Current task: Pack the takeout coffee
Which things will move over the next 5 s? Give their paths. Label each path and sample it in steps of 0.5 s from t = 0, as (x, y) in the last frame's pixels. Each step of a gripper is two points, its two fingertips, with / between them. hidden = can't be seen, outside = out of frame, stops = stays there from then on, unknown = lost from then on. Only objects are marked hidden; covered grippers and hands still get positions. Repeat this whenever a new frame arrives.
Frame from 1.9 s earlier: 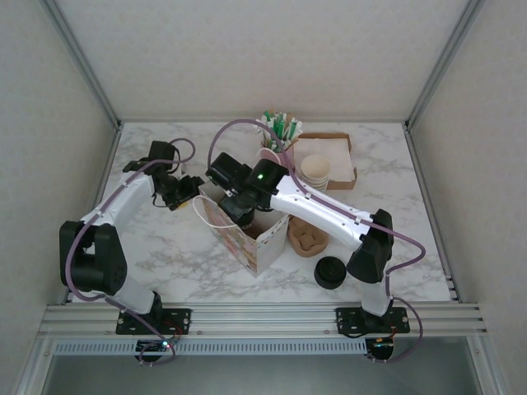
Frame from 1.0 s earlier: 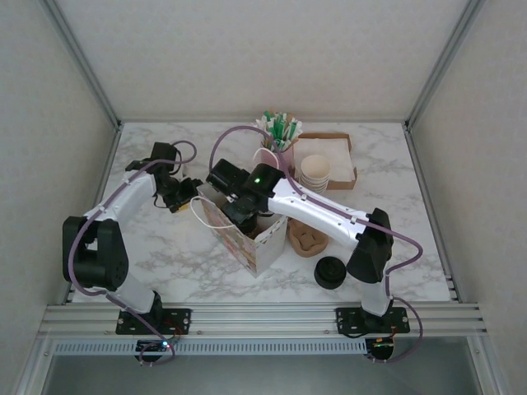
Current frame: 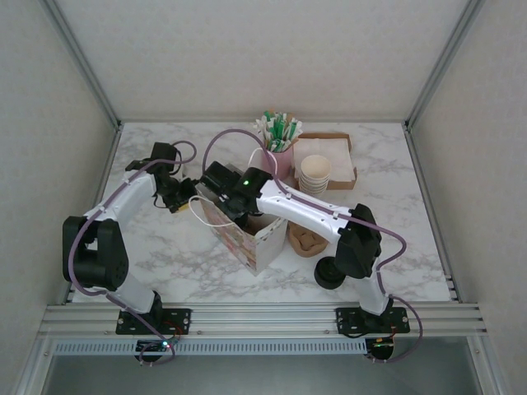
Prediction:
white paper bag with handles: (243, 221) (243, 222) (243, 222) (239, 227) (239, 230) (241, 230) (241, 233) stops
coffee cup with black lid: (237, 217) (237, 218) (236, 218) (233, 223) (232, 226) (234, 229) (235, 233) stops
brown pulp cup carrier: (245, 227) (245, 227) (245, 228) (242, 233) (241, 236) (241, 239) (240, 242) stops
robot's left gripper: (187, 206)/(203, 197) (186, 205)/(202, 197) (186, 205)/(202, 197) (176, 212)/(186, 204) (189, 237)/(193, 230) (200, 242)/(204, 236) (198, 241)/(202, 235) (197, 240)/(202, 233) (194, 238)/(199, 231) (190, 250)/(195, 243) (212, 254)/(217, 246)
robot's right gripper: (225, 206)/(241, 195) (226, 207)/(242, 196) (226, 208)/(243, 199) (222, 213)/(239, 203) (220, 215)/(237, 206) (221, 217)/(239, 209) (224, 223)/(242, 214) stops

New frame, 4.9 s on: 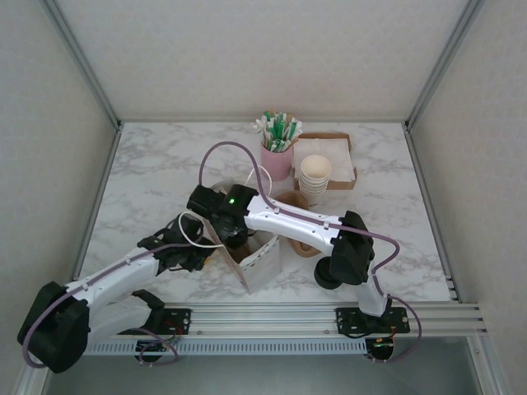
coffee cup with black lid: (235, 235) (237, 236) (242, 237) (243, 237) stops
robot's right gripper: (222, 221)/(240, 213) (225, 221)/(243, 213) (230, 227)/(247, 218) (230, 227)/(248, 219) (230, 226)/(247, 218) (228, 226)/(248, 217) (227, 226)/(249, 217) (227, 228)/(250, 218) (227, 229)/(254, 218) (226, 226)/(255, 215) (227, 221)/(255, 211)

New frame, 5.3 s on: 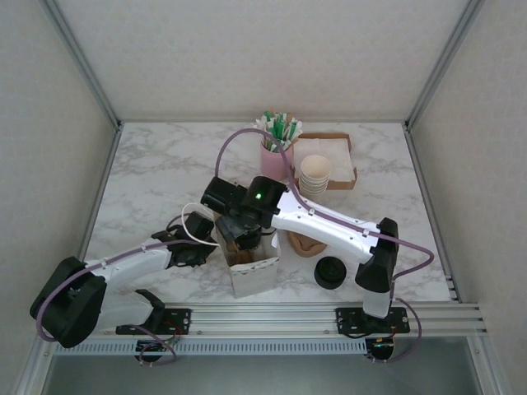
green wrapped straw: (278, 136) (278, 136) (278, 136) (278, 136) (278, 136) (278, 136) (278, 136) (278, 136) (278, 136) (278, 133) (284, 121)
robot's left gripper: (205, 251)/(210, 244) (203, 248)/(210, 241) (202, 247)/(208, 240) (196, 241)/(204, 234) (173, 221)/(185, 211) (146, 189)/(164, 181) (156, 180)/(171, 174) (164, 181)/(177, 177) (161, 181)/(173, 176) (160, 182)/(172, 177) (157, 180)/(169, 176)
robot's right gripper: (229, 219)/(256, 209) (232, 213)/(260, 203) (233, 208)/(261, 197) (240, 192)/(268, 182) (255, 166)/(283, 157) (278, 126)/(305, 124) (288, 114)/(300, 114) (281, 111)/(291, 111) (285, 116)/(287, 116) (287, 113)/(287, 113) (295, 85)/(296, 85)

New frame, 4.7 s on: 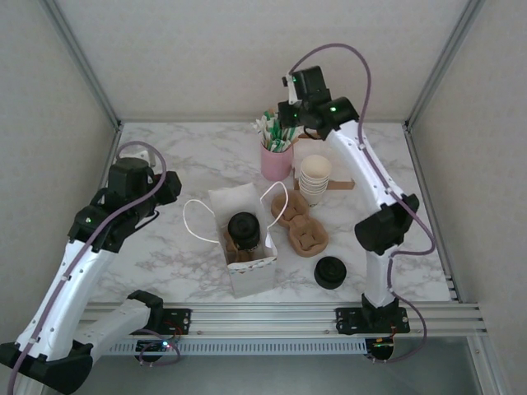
green wrapped straw: (278, 132) (288, 114) (264, 152) (250, 194) (249, 230) (249, 239) stops
white paper napkin: (324, 160) (324, 160) (324, 160) (324, 160) (324, 160) (324, 160) (324, 160) (324, 160) (323, 158) (322, 154) (328, 137)
robot's right gripper: (288, 106)/(289, 106) (302, 82)/(303, 82) (294, 115)/(294, 115) (257, 147)/(257, 147) (250, 146)/(270, 139) (326, 94)/(349, 99) (346, 128)/(363, 138) (333, 153)/(350, 161) (333, 164)/(344, 169) (336, 158)/(336, 158) (352, 130)/(352, 130)

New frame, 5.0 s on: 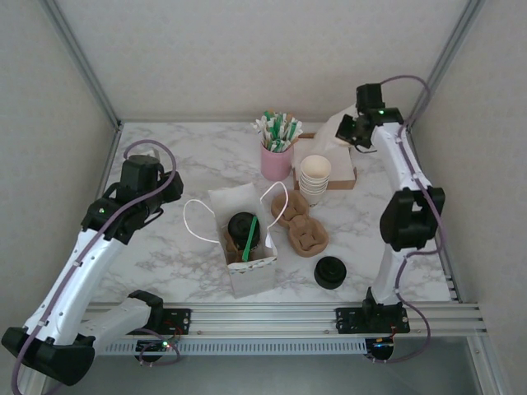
white paper napkin: (328, 137) (337, 102) (313, 123) (279, 159) (244, 195) (238, 213) (239, 218) stops
robot's right gripper: (350, 132)/(350, 132) (361, 103)/(362, 103) (321, 107)/(321, 107) (280, 155)/(280, 155) (260, 189)/(261, 189) (248, 214)/(249, 213) (241, 219)/(258, 207) (235, 202)/(247, 197) (237, 218)/(244, 214) (232, 202)/(247, 195) (216, 186)/(237, 179)

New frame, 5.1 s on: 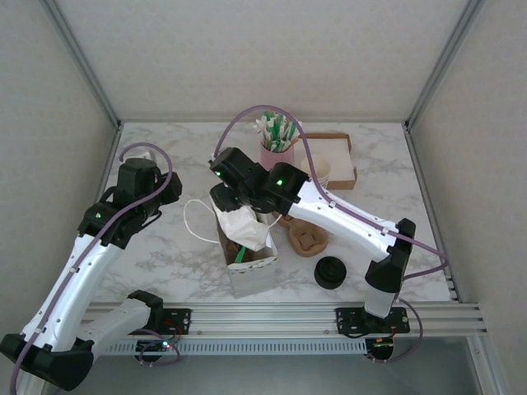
white paper napkin: (241, 220) (249, 228) (245, 231) stops
robot's left gripper: (157, 183)/(170, 178) (157, 183)/(170, 178) (158, 184)/(172, 179) (155, 182)/(178, 173) (127, 187)/(156, 167) (123, 191)/(151, 171) (122, 193)/(149, 177) (139, 192)/(167, 183) (140, 191)/(169, 182) (146, 191)/(174, 184) (147, 190)/(175, 184)
robot's right gripper: (219, 185)/(234, 181) (238, 191)/(238, 191) (232, 210)/(243, 205) (249, 170)/(275, 162) (349, 135)/(382, 147) (363, 144)/(390, 161) (351, 169)/(380, 175) (351, 170)/(380, 175) (352, 170)/(381, 175) (352, 180)/(380, 186) (348, 189)/(375, 195)

